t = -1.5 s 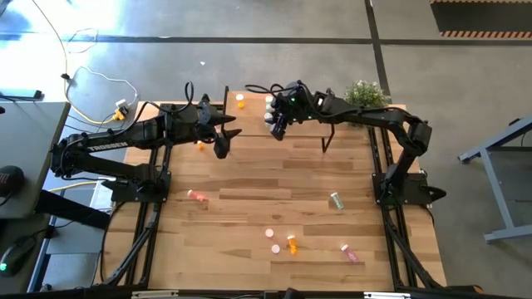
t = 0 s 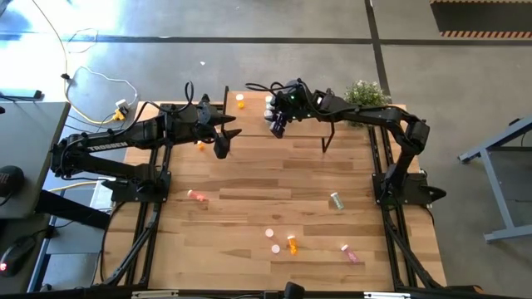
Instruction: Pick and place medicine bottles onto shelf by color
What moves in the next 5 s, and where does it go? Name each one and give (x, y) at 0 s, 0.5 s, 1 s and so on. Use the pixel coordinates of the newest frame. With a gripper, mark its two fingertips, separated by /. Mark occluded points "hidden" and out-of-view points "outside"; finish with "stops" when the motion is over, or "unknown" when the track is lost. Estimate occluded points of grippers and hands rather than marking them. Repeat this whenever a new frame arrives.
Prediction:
robot's left gripper: (236, 119)/(242, 130) (236, 119)/(242, 130) (239, 128)/(243, 140) (242, 165)/(243, 178) (246, 190)/(245, 202) (256, 214)/(254, 226) (266, 228)/(264, 240) (272, 230)/(271, 242) (271, 229)/(270, 238) stops
robot's right gripper: (265, 118)/(268, 114) (264, 116)/(267, 109) (265, 109)/(269, 101) (276, 98)/(280, 90) (304, 76)/(310, 68) (328, 75)/(333, 68) (330, 81)/(335, 74) (330, 83)/(335, 75) (330, 83)/(335, 75) (331, 85)/(336, 78) (332, 89)/(337, 83)

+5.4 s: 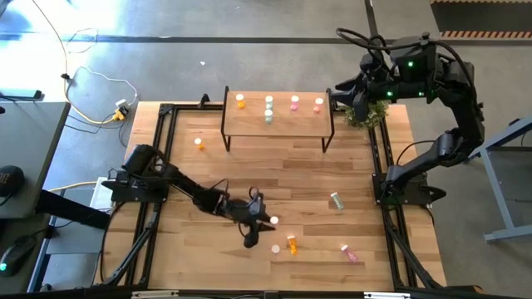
red medicine bottle: (274, 222) (270, 199) (264, 179) (260, 167) stops
robot's left gripper: (275, 225)/(275, 230) (273, 202)/(273, 207) (267, 181)/(267, 186) (263, 168)/(263, 173) stops
robot's right gripper: (331, 96)/(335, 89) (329, 110)/(334, 99) (304, 140)/(305, 127) (288, 156)/(288, 143) (303, 160)/(303, 145) (297, 160)/(297, 147) (276, 167)/(275, 155) (262, 173)/(261, 161) (259, 176)/(258, 165) (259, 173)/(258, 166) (258, 172)/(258, 167)

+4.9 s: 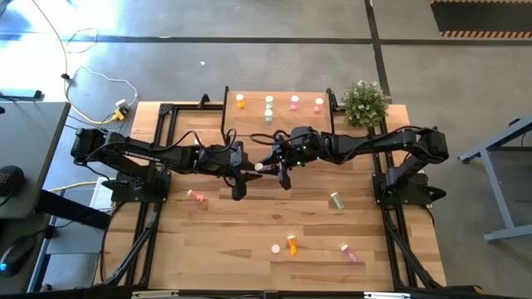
red medicine bottle: (258, 169) (259, 168) (267, 151) (297, 122) (332, 111) (319, 120) stops
robot's left gripper: (262, 170)/(262, 175) (261, 170)/(262, 176) (260, 159)/(262, 171) (258, 151)/(261, 163) (257, 144)/(260, 156) (257, 143)/(260, 155) (257, 143)/(260, 155) (256, 143)/(260, 154) (256, 143)/(260, 155) (256, 143)/(260, 155) (251, 144)/(255, 156)
robot's right gripper: (258, 172)/(258, 167) (259, 169)/(259, 165) (265, 152)/(266, 148) (300, 111)/(303, 106) (329, 110)/(332, 107) (317, 119)/(320, 115) (315, 119)/(318, 116) (314, 119)/(318, 116) (315, 118)/(320, 113) (318, 114)/(323, 109) (322, 124)/(326, 120)

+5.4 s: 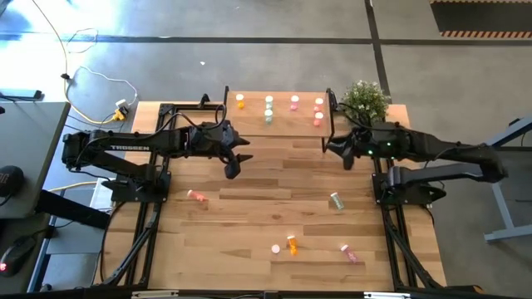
pink medicine bottle: (275, 248) (275, 248) (275, 248) (275, 248) (275, 248) (275, 248) (275, 248) (274, 247) (271, 239) (263, 193) (285, 135)
robot's left gripper: (250, 144)/(253, 156) (248, 156)/(250, 168) (246, 181)/(248, 193) (235, 196)/(236, 208) (234, 197)/(235, 210) (234, 197)/(235, 209) (234, 196)/(235, 208) (234, 196)/(235, 208) (235, 189)/(237, 201) (231, 166)/(233, 178) (230, 158)/(233, 170)
robot's right gripper: (326, 145)/(329, 141) (319, 176)/(321, 171) (294, 202)/(294, 193) (286, 241)/(281, 230) (279, 256)/(274, 245) (277, 256)/(273, 245) (277, 256)/(273, 245) (276, 253)/(274, 248) (270, 244)/(269, 238) (262, 195)/(264, 189) (284, 136)/(287, 131)

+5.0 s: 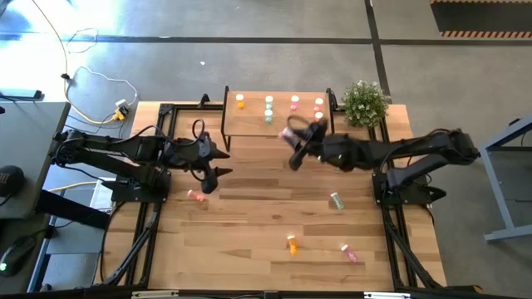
pink medicine bottle: (285, 135) (293, 116) (296, 111) (294, 114) stops
robot's left gripper: (230, 158)/(233, 170) (227, 145)/(232, 157) (225, 140)/(232, 150) (223, 134)/(231, 144) (223, 134)/(231, 144) (223, 134)/(231, 144) (221, 134)/(229, 144) (200, 135)/(210, 143) (193, 135)/(200, 144) stops
robot's right gripper: (284, 136)/(287, 131) (295, 109)/(299, 105) (293, 113)/(296, 109) (292, 117)/(294, 113) (290, 119)/(293, 115) (291, 120)/(295, 114) (292, 116)/(296, 111) (299, 105)/(304, 99) (309, 97)/(314, 90) stops

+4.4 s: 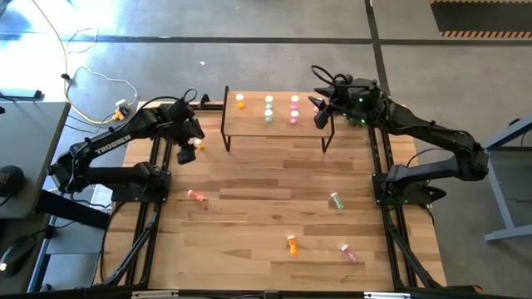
robot's left gripper: (193, 138)/(195, 149) (197, 137)/(199, 147) (196, 134)/(198, 144) (197, 137)/(200, 147) (199, 139)/(200, 145) (198, 139)/(200, 144) (191, 124)/(194, 129) (210, 99)/(213, 105) (233, 105)/(235, 111) (239, 111)/(241, 117) (238, 111)/(240, 116)

